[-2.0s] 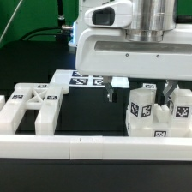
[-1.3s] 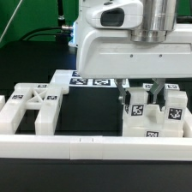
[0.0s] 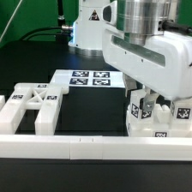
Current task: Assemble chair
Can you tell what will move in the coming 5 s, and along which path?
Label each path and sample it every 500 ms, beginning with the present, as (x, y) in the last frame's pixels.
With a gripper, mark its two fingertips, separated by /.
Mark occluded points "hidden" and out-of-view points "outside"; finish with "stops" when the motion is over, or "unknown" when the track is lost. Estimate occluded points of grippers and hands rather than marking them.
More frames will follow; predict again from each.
white chair leg: (143, 109) (143, 109) (143, 109) (142, 109) (142, 109) (141, 109) (137, 109) (134, 110) stops
white chair leg: (182, 110) (182, 110) (182, 110) (182, 110) (181, 110) (180, 112) (178, 114) stops
white chair seat: (159, 125) (159, 125) (159, 125) (159, 125) (159, 125) (157, 126) (154, 126) stops
gripper: (134, 101)/(144, 107) (127, 97)/(156, 110) (123, 100)/(162, 107) (120, 104)/(159, 103) (125, 105)/(156, 101) (132, 103)/(149, 103) (129, 102)/(147, 104) (121, 99)/(151, 106) (119, 89)/(158, 94) (120, 92)/(158, 96) (115, 101)/(151, 106)

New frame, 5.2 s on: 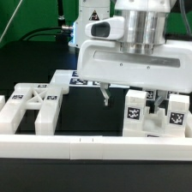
white chair leg: (135, 110) (135, 110) (134, 111) (131, 99) (125, 83) (115, 86) (94, 92) (88, 99) (88, 117) (90, 119) (88, 119)
white chair leg: (177, 115) (177, 115) (176, 114) (173, 100) (168, 82) (159, 85) (136, 94) (128, 103) (125, 121) (126, 124) (123, 123)
white chair seat: (154, 127) (154, 127) (154, 126) (149, 115) (142, 99) (133, 98) (116, 94) (110, 92) (111, 99) stops
gripper: (114, 105)/(150, 110) (113, 115)/(147, 121) (114, 120)/(143, 125) (120, 120)/(137, 123) (108, 95)/(127, 97) (99, 90)/(117, 93) (87, 79)/(103, 84) (85, 76)/(101, 82) (83, 81)/(108, 92) (74, 83)/(104, 95) (70, 77)/(102, 89)

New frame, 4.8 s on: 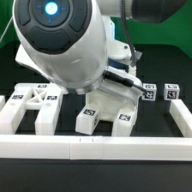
gripper: (71, 78)/(102, 90) (70, 81)/(103, 94) (54, 85)/(92, 90) (41, 90)/(80, 93) (25, 97)/(65, 97) (19, 103)/(57, 102) (26, 103)/(63, 102) (31, 109)/(67, 106) (28, 116)/(63, 114) (29, 121)/(63, 120) (37, 121)/(54, 121)

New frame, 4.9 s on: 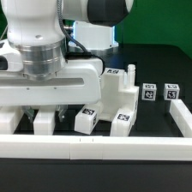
white chair backrest: (32, 107) (31, 90) (29, 68) (30, 61) (47, 58) (72, 51) (94, 46) (105, 49) (112, 51) (113, 53) (112, 57)
gripper: (36, 121)/(55, 121) (39, 114)/(55, 113) (35, 77)/(52, 75) (35, 74)/(52, 74) (43, 62)/(58, 63) (90, 53)/(106, 54) (100, 55)/(116, 56) (109, 56)/(126, 58) (120, 59)/(137, 60) (119, 62)/(136, 63) (120, 65)/(136, 66)

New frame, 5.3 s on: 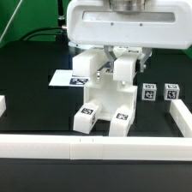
white chair leg: (87, 117) (85, 117) (82, 117) (79, 117) (77, 116) (75, 116) stops
white chair leg: (121, 122) (119, 122) (116, 123) (113, 123) (109, 124) (107, 124) stops
white chair seat: (110, 96) (108, 96) (106, 97) (105, 97) (103, 97) stops
white chair backrest: (112, 60) (109, 69) (106, 77) stops
gripper: (119, 69)/(135, 70) (114, 80)/(129, 82) (113, 88)/(129, 90) (105, 89)/(130, 92) (95, 89)/(130, 93) (89, 66)/(126, 69) (87, 54)/(125, 56) (79, 46)/(115, 40) (77, 45)/(111, 39) (112, 41)/(145, 38) (128, 42)/(161, 40)

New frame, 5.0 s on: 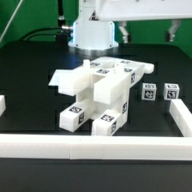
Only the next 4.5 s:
white chair leg: (75, 116) (75, 116) (75, 116) (75, 116) (75, 116) (75, 115) (75, 115) (75, 114) (78, 109) (80, 104)
white chair leg: (107, 124) (107, 124) (107, 124) (107, 124) (107, 124) (107, 124) (107, 124) (107, 123) (109, 118) (111, 112)
white chair seat: (103, 97) (103, 97) (103, 97) (103, 97) (103, 97) (103, 97) (103, 97) (103, 96) (106, 94) (108, 92)
white chair backrest: (105, 78) (105, 78) (105, 78) (105, 78) (105, 78) (105, 78) (105, 78) (106, 77) (109, 75) (112, 73)
gripper: (128, 42)/(161, 40) (150, 50)/(182, 51) (166, 54)/outside (168, 61)/outside (164, 75)/outside (164, 82)/outside (165, 82)/outside (171, 85)/outside (168, 86)/outside (159, 74)/(189, 77)

